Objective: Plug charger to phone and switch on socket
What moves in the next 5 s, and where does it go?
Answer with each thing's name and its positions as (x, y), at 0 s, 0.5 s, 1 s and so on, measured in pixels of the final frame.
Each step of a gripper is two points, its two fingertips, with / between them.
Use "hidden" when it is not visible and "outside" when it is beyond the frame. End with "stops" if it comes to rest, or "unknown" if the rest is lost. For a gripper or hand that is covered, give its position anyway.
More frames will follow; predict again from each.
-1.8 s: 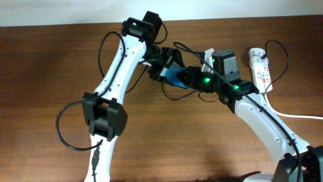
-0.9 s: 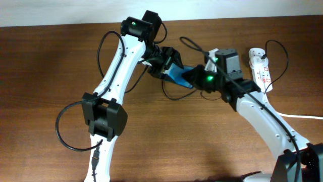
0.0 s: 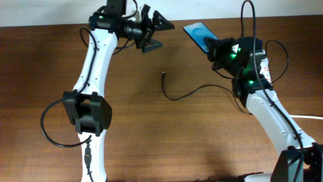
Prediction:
blue-screen smartphone: (201, 38) (192, 36) (189, 37) (185, 38) (180, 38) (179, 37) (179, 36) (178, 35) (176, 35) (152, 29) (132, 24)
robot's left gripper: (163, 42)/(173, 25) (169, 40)/(176, 21) (169, 40)/(176, 20) (169, 40)/(176, 21) (175, 39)/(180, 27) (175, 38)/(179, 28) (177, 37)/(180, 31) (178, 35)/(179, 33) (177, 34)/(178, 33) (159, 28)/(160, 27) (125, 21)/(125, 20)
robot's right gripper: (204, 39)/(204, 39) (195, 39)/(195, 39) (194, 39)/(194, 39) (186, 41)/(186, 41) (180, 41)/(180, 42) (180, 40)/(180, 40) (180, 39)/(180, 40) (180, 38)/(180, 39) (180, 34)/(178, 45) (180, 30)/(184, 48) (194, 56)/(209, 67)

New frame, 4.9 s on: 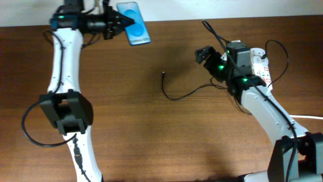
blue-screen smartphone: (133, 23) (125, 26) (113, 27) (97, 26) (98, 27) (101, 27) (113, 26) (118, 23) (124, 15) (125, 13) (127, 13)
black charger cable: (227, 87) (227, 87) (227, 87) (227, 87) (227, 87) (228, 86) (226, 82) (216, 82) (213, 77) (212, 74) (211, 73)
robot's left gripper: (132, 22)/(133, 22) (120, 22)/(120, 22) (113, 26)/(113, 25) (98, 25)/(98, 25) (98, 26)/(98, 26) (101, 26)/(101, 26) (112, 24)/(112, 23) (120, 21)/(120, 21) (124, 13)/(124, 12) (124, 13)/(124, 12) (128, 13)/(128, 13)
robot's right gripper: (196, 53)/(211, 65) (180, 54)/(200, 59) (162, 68)/(171, 69) (160, 76)/(166, 76) (162, 77)/(165, 77) (164, 78)/(164, 78) (163, 63)/(163, 63) (146, 68)/(146, 68) (141, 55)/(141, 55) (140, 49)/(140, 49) (140, 46)/(140, 46)

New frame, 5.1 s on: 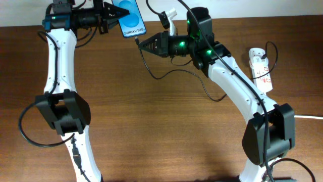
blue-screen smartphone: (128, 14) (128, 14) (128, 14) (128, 14) (129, 14) (130, 14) (133, 21) (138, 28) (143, 36) (147, 66) (144, 73)
black charger cable: (211, 73) (211, 73) (211, 73) (211, 73) (211, 73) (212, 72) (213, 75) (215, 78) (217, 82) (217, 92) (216, 93)
robot's left gripper: (128, 13)/(128, 13) (128, 13)/(128, 13) (128, 13)/(128, 13) (129, 13)/(129, 13) (130, 13)/(129, 13) (130, 13)/(130, 13) (134, 13)/(134, 13) (139, 14)/(139, 14) (143, 35)/(143, 35) (148, 65)/(148, 65) (142, 75)/(149, 73)
robot's right gripper: (140, 46)/(140, 46) (140, 46)/(140, 46) (140, 45)/(140, 45) (140, 45)/(140, 45) (141, 46)/(141, 46) (142, 45)/(142, 45) (144, 44)/(144, 44) (144, 45)/(147, 47) (189, 51)/(194, 56) (201, 65)/(209, 69) (197, 70)/(206, 73)

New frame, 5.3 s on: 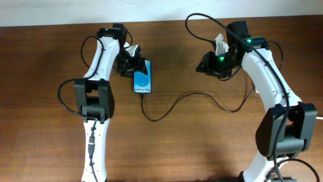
robot's left gripper: (135, 77)/(148, 73) (124, 70)/(142, 67) (113, 37)/(136, 35) (105, 32)/(130, 31) stops
robot's right gripper: (197, 70)/(206, 73) (204, 64)/(215, 67) (279, 54)/(292, 62) (321, 68)/outside (283, 63)/(293, 74) (269, 67)/(281, 75) (268, 69)/(280, 77) (267, 68)/(279, 76) (266, 68)/(278, 76) (263, 70)/(275, 79) (279, 68)/(291, 78)

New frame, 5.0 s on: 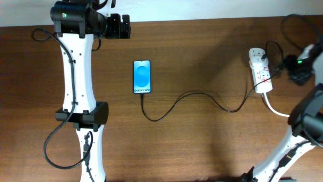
robot's left gripper: (104, 32)/(130, 31) (104, 32)/(130, 31) (104, 32)/(130, 31) (104, 32)/(130, 31) (104, 32)/(130, 31) (104, 32)/(130, 31) (104, 32)/(130, 31) (104, 32)/(130, 31) (111, 36)/(135, 35) (96, 70)/(124, 78) (85, 107)/(112, 110)
robot's right gripper: (279, 68)/(291, 78) (308, 37)/outside (286, 58)/(322, 67) (279, 70)/(320, 73) (248, 88)/(282, 87) (235, 104)/(264, 102) (229, 109)/(255, 108) stops

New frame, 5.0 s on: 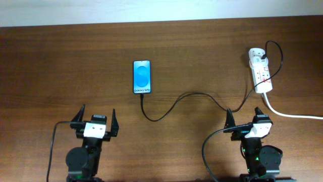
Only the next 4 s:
robot's left gripper: (85, 107)/(112, 110) (82, 116)/(110, 118) stops

